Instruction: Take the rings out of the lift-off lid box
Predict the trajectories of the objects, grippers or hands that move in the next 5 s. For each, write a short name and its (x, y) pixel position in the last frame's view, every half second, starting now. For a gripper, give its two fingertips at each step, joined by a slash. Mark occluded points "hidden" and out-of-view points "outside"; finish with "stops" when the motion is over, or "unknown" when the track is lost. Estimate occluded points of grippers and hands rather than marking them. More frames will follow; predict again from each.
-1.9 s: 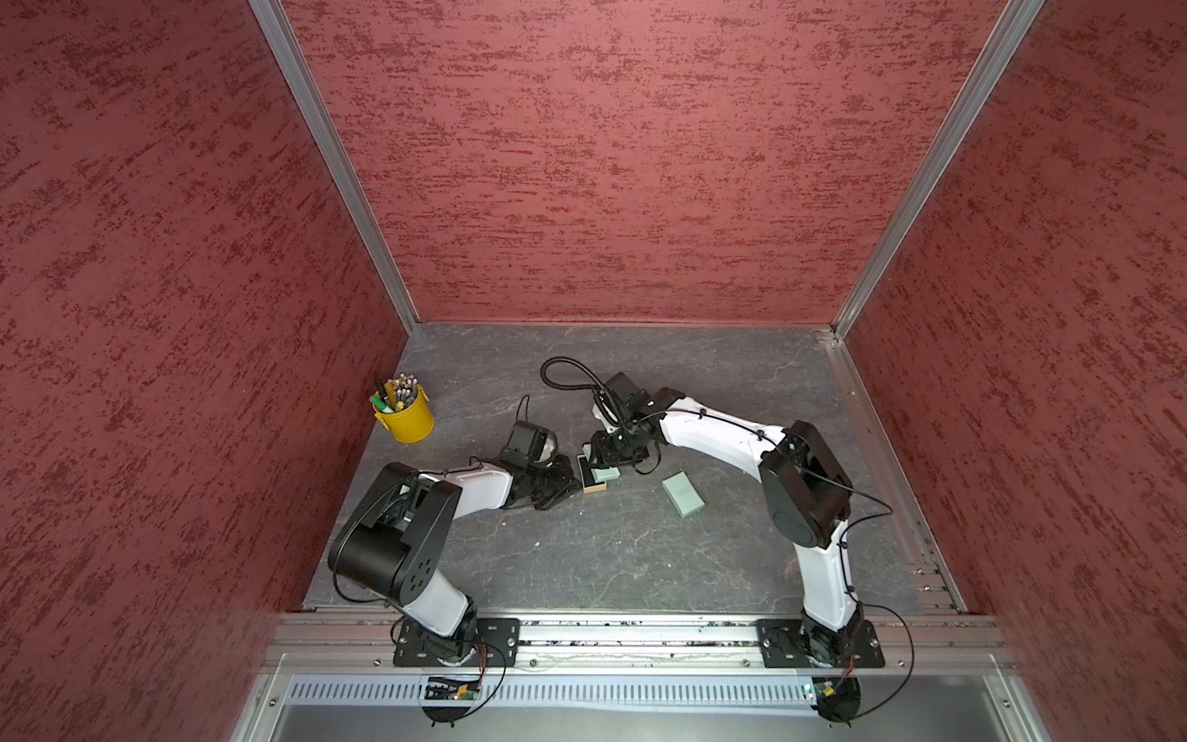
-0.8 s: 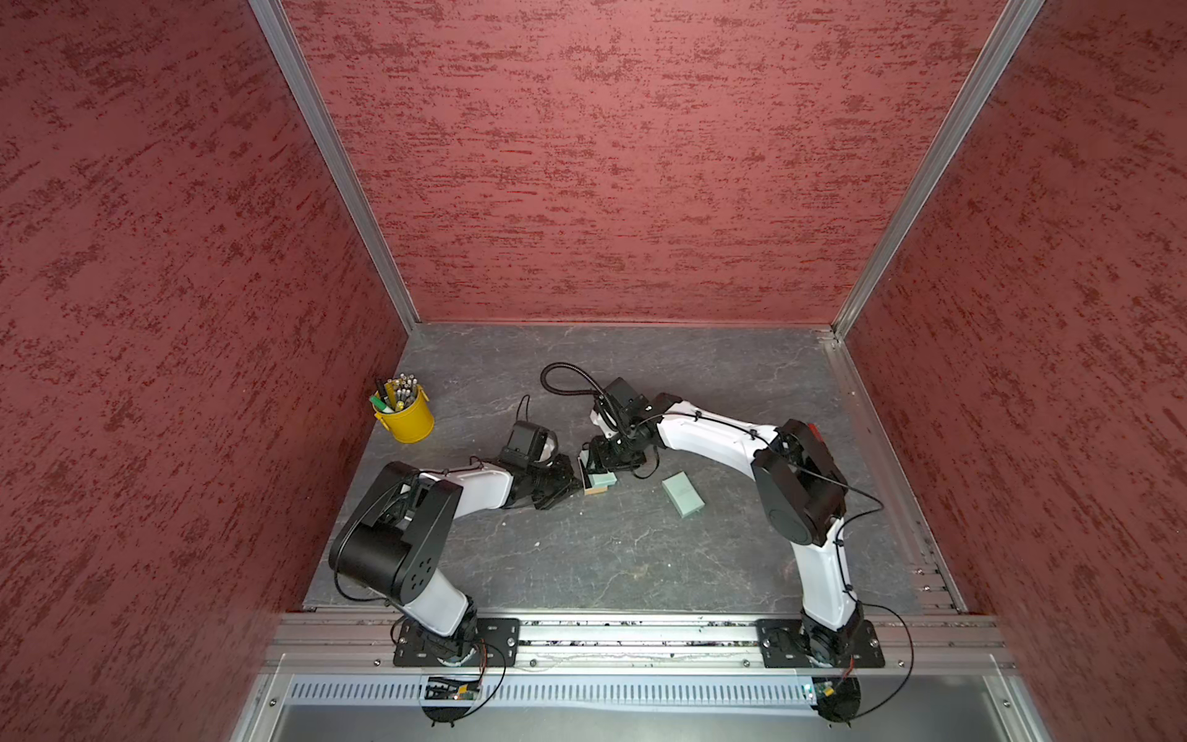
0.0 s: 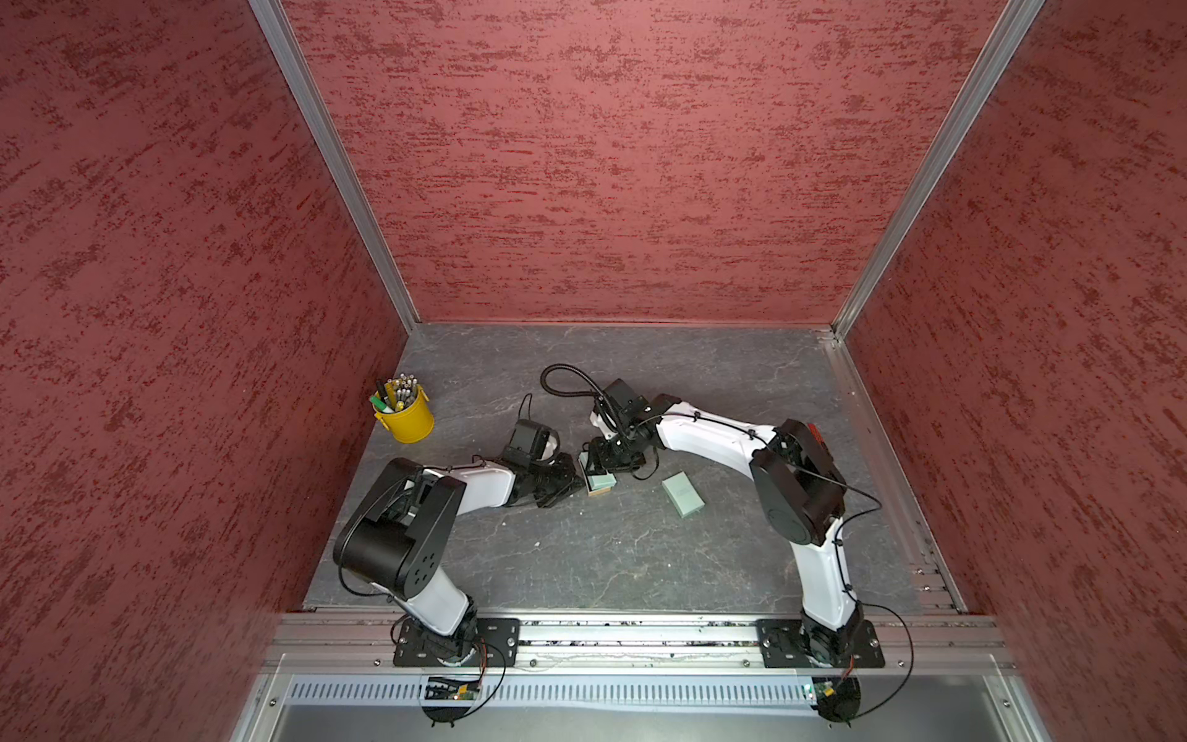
robot's right gripper: (588, 473)/(606, 471) (587, 474)/(605, 471) (587, 478)/(607, 475) (585, 490)/(611, 484) (586, 493)/(615, 486) (601, 481)/(618, 478) (603, 490)/(615, 489) stops

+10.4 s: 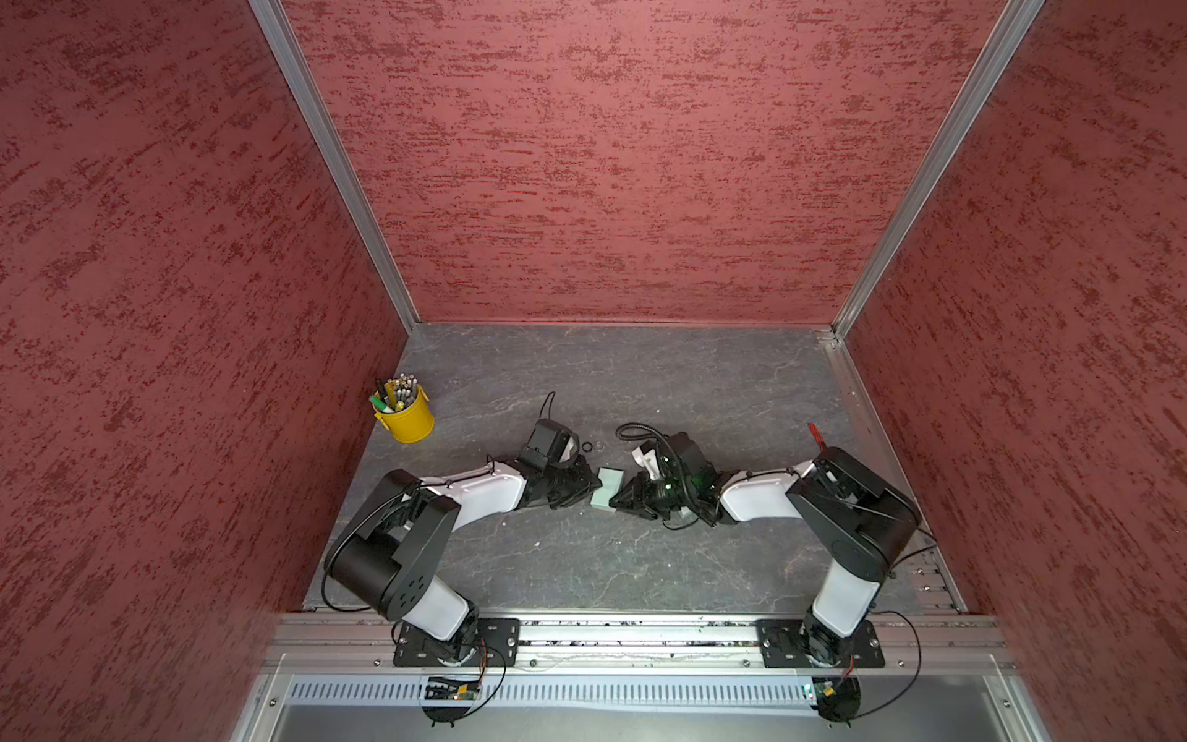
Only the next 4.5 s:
robot's left gripper: (594, 490)/(601, 486) (593, 491)/(602, 485) (593, 492)/(601, 487) (590, 493)/(600, 487) (589, 494)/(600, 488) (585, 497)/(601, 487) (546, 445)/(581, 424) (490, 434)/(532, 425) (475, 410)/(519, 408) (465, 418)/(508, 415)
robot's right gripper: (609, 505)/(615, 508) (610, 501)/(618, 504) (613, 507)/(621, 509) (618, 495)/(633, 499) (615, 480)/(626, 482) (612, 479)/(625, 482) (615, 406)/(651, 398) (718, 397)/(764, 391) (776, 406)/(821, 412) (780, 418)/(823, 423)

